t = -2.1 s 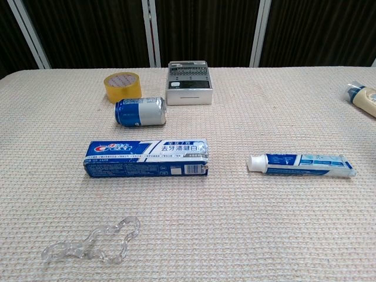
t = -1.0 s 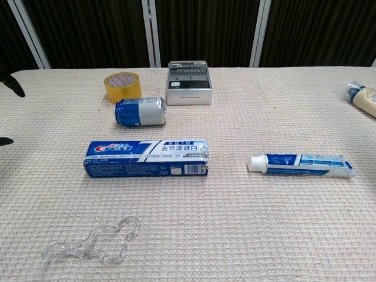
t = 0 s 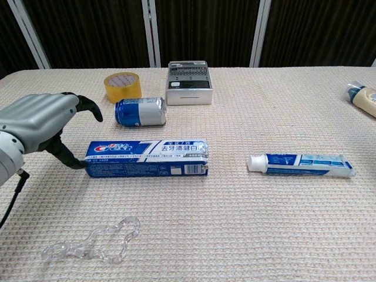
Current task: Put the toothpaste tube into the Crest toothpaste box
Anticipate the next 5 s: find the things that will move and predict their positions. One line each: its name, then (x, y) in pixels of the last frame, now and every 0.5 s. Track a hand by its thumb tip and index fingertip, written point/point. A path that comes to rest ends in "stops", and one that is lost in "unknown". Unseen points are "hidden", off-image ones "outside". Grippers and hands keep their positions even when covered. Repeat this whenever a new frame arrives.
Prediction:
blue Crest toothpaste box: (146, 159) (146, 159) (146, 159) (148, 154) (150, 153) (157, 130) (164, 109) (130, 61) (95, 19) (126, 25) (129, 35)
left hand: (85, 164)/(100, 120) (108, 172)/(123, 125) (121, 177)/(133, 137) (130, 168)/(140, 140) (134, 166)/(142, 141) (143, 146)/(145, 120) (145, 127)/(152, 97) (114, 78)/(118, 46) (82, 36)/(79, 2) (107, 43)/(103, 11) (110, 52)/(114, 16)
right hand: outside outside outside outside outside outside outside outside (375, 164)/(367, 113) (354, 171)/(326, 119) (338, 175)/(318, 135)

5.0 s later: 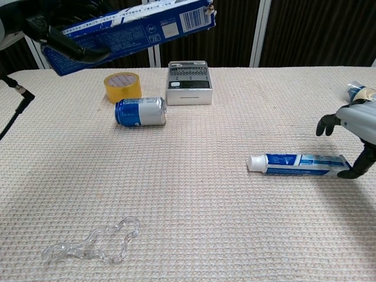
blue Crest toothpaste box: (129, 35) (124, 41) (124, 46) (128, 37) (132, 25) (143, 27) (150, 40) (154, 48) (156, 53) (159, 60) (159, 55)
blue and white toothpaste tube: (301, 164) (301, 164) (301, 164) (301, 164) (305, 162) (309, 146) (315, 108) (303, 53) (272, 0) (226, 1) (260, 0)
left hand: (110, 52)/(114, 16) (107, 58)/(109, 25) (106, 62)/(109, 30) (112, 53)/(113, 21) (116, 40)/(119, 13) (127, 43)/(127, 14) (133, 59)/(132, 31) (135, 70)/(134, 41) (137, 76)/(136, 45) (140, 86)/(139, 54) (139, 82)/(138, 50)
right hand: (338, 175)/(318, 135) (337, 179)/(322, 147) (331, 181)/(318, 150) (327, 179)/(318, 154) (328, 173)/(325, 155) (333, 152)/(330, 134) (342, 108)/(339, 89) outside outside outside outside

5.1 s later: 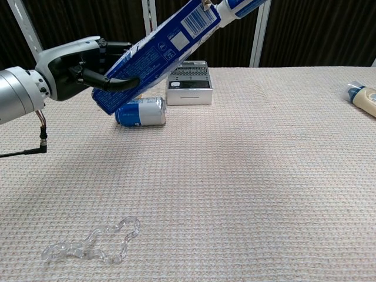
blue Crest toothpaste box: (159, 54) (180, 55) (204, 55) (218, 52) (216, 47) (212, 42) (193, 27) (158, 4) (135, 6) (153, 59) (174, 117)
blue and white toothpaste tube: (267, 0) (260, 2) (263, 10) (270, 18) (269, 14) hidden hidden hidden hidden hidden hidden
left hand: (139, 81)/(137, 49) (159, 84)/(158, 50) (181, 85)/(180, 51) (194, 82)/(193, 48) (192, 78)/(190, 45) (187, 74)/(185, 40) (176, 54)/(170, 22) (149, 15)/(140, 0) (127, 5)/(122, 0) (142, 65)/(142, 50) (159, 129)/(165, 104)

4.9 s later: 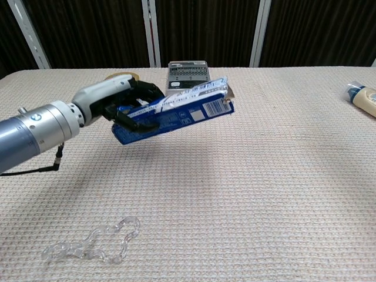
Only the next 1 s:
blue Crest toothpaste box: (173, 112) (179, 136) (166, 149)
left hand: (158, 125)/(163, 100) (164, 146)/(172, 122) (137, 149)/(160, 115)

